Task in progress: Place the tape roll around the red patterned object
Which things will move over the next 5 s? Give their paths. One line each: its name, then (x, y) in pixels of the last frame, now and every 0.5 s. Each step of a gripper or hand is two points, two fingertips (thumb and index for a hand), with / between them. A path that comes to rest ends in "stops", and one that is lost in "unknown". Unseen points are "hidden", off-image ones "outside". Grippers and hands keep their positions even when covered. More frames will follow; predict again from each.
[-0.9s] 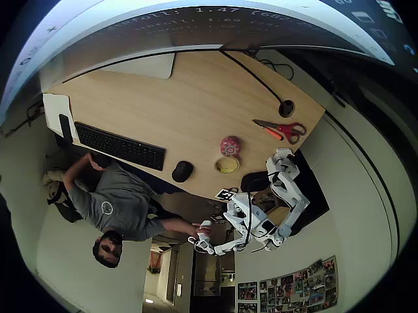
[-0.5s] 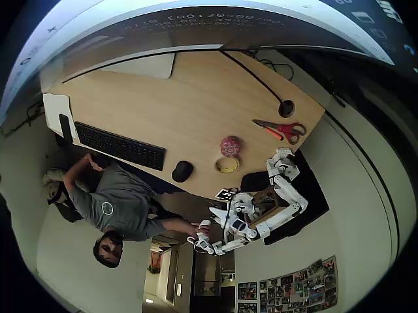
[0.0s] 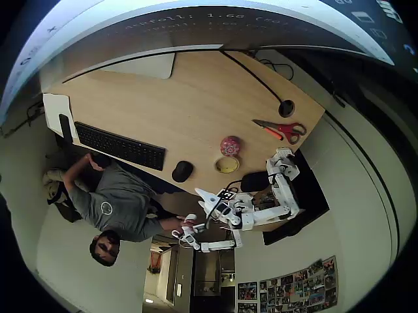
masking tape roll: (227, 164) (227, 164) (227, 164) (227, 164) (227, 164) (227, 164) (227, 164) (228, 164) (230, 169) (231, 173) (232, 162)
white robot gripper: (197, 191)/(195, 188) (187, 173)/(185, 171) (201, 176)/(202, 174) (215, 178)/(218, 177) (220, 177)/(223, 175) (222, 176)/(225, 172) (221, 174)/(226, 170) (221, 170)/(224, 169) (223, 177)/(226, 176) (226, 183)/(228, 181) (225, 174)/(227, 171)
human hand on the right: (185, 218)/(195, 224) (186, 217)/(197, 223) (195, 216)/(206, 219) (205, 215)/(216, 216) (208, 213)/(220, 213) (211, 211)/(223, 210) (212, 210)/(224, 209) (210, 208)/(221, 208) (209, 210)/(220, 212) (207, 211)/(220, 215) (203, 209)/(216, 213)

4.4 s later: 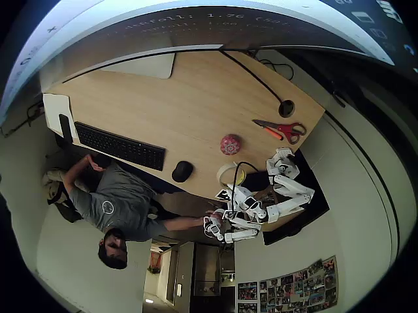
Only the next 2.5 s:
masking tape roll: (231, 175) (232, 164) (233, 154) (233, 146) stops
white robot gripper: (226, 185)/(228, 183) (225, 176)/(227, 173) (225, 167)/(227, 163) (223, 160)/(226, 156) (217, 169)/(223, 160) (217, 181)/(221, 174)
human hand on the left: (97, 164)/(104, 170) (97, 164)/(104, 170) (97, 164)/(104, 170) (97, 164)/(104, 170) (97, 164)/(104, 170) (105, 166)/(114, 172)
human hand on the right: (208, 212)/(220, 216) (204, 209)/(217, 213) (200, 207)/(214, 211) (197, 205)/(211, 209) (197, 208)/(212, 213) (198, 217)/(213, 225)

